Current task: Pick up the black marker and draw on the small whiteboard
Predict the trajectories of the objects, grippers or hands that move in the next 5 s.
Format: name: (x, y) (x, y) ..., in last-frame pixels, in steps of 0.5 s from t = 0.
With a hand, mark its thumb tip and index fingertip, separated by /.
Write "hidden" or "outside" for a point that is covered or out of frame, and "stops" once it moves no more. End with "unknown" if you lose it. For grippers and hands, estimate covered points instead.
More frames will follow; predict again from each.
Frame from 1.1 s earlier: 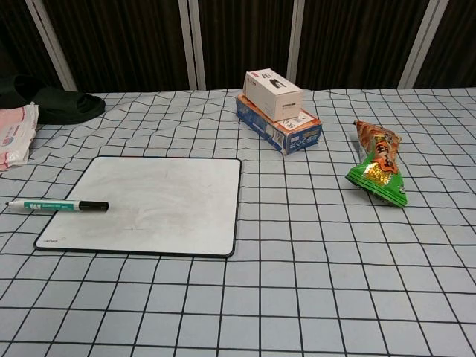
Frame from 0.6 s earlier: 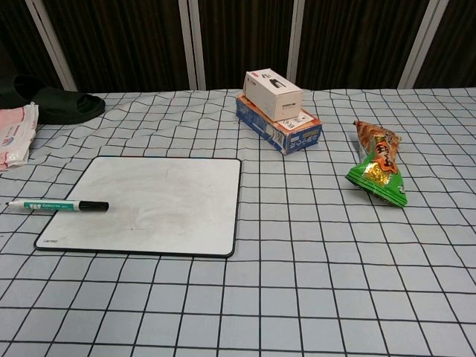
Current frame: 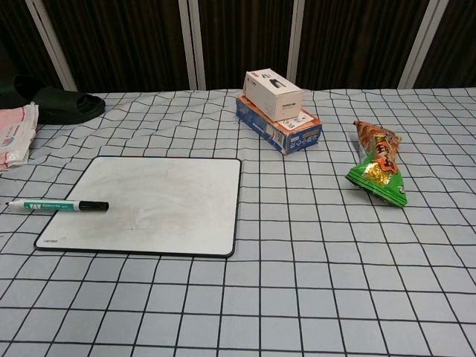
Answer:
green and white marker with black cap: (58, 206) (58, 206) (58, 206) (57, 206) (83, 180) (128, 138) (168, 136) (183, 149) (185, 154) (178, 158) (155, 144)
robot hand with orange thumb: outside (42, 206)/(56, 183) (60, 211)/(69, 194) (69, 213)/(75, 199) (95, 186)/(96, 172) (135, 140)/(131, 124) (175, 138)/(167, 123) (190, 151)/(182, 135) (191, 156)/(184, 141) (184, 158)/(178, 144) (162, 146)/(155, 131)

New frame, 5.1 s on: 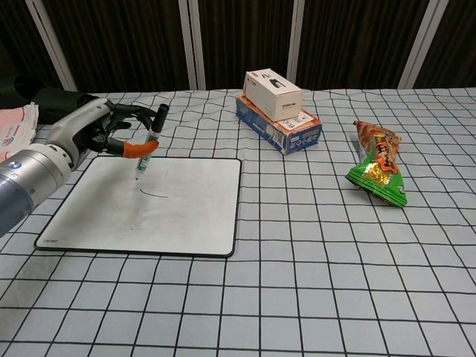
green and white marker with black cap: (151, 141) (155, 140) (164, 151) (165, 155) (164, 157) (154, 162) (146, 146) (125, 150) (73, 192) (47, 209) (43, 211)
robot hand with orange thumb: (158, 144)/(150, 129) (162, 142)/(153, 126) (171, 152)/(164, 138) (172, 156)/(165, 141) (171, 158)/(164, 144) (161, 164)/(155, 149) (152, 147)/(144, 130) (130, 156)/(128, 139) (80, 199)/(83, 184) (50, 216)/(54, 199) (34, 215)/(46, 189)

